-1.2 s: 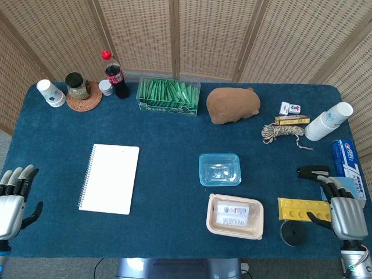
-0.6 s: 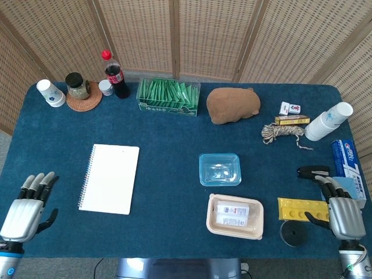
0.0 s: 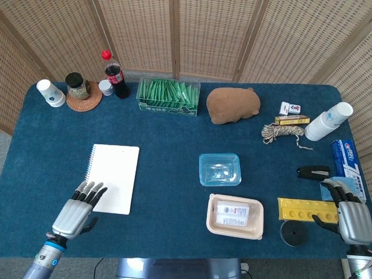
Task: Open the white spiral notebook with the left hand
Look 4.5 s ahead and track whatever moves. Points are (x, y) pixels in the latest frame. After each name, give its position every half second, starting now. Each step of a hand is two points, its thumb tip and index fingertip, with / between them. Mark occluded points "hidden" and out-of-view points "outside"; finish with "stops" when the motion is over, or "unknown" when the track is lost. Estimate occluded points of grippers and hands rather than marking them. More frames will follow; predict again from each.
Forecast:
white spiral notebook: (109, 179) (109, 179) (110, 178) (110, 176) (109, 171) (107, 166) (92, 169) (69, 177) stops
left robot hand: (96, 218)/(106, 188) (108, 218)/(119, 189) (115, 214)/(126, 188) (119, 210)/(129, 184) (118, 204)/(126, 178) (107, 198)/(113, 171) (68, 200)/(69, 174) (14, 208)/(6, 181) (19, 208)/(14, 180) (37, 212)/(39, 184)
right robot hand: (313, 216)/(321, 183) (316, 214)/(323, 182) (320, 216)/(329, 184) (324, 218)/(334, 186) (325, 219)/(337, 187) (330, 219)/(343, 186) (327, 216)/(340, 184) (319, 213)/(330, 180) (318, 214)/(328, 182) (317, 215)/(327, 182)

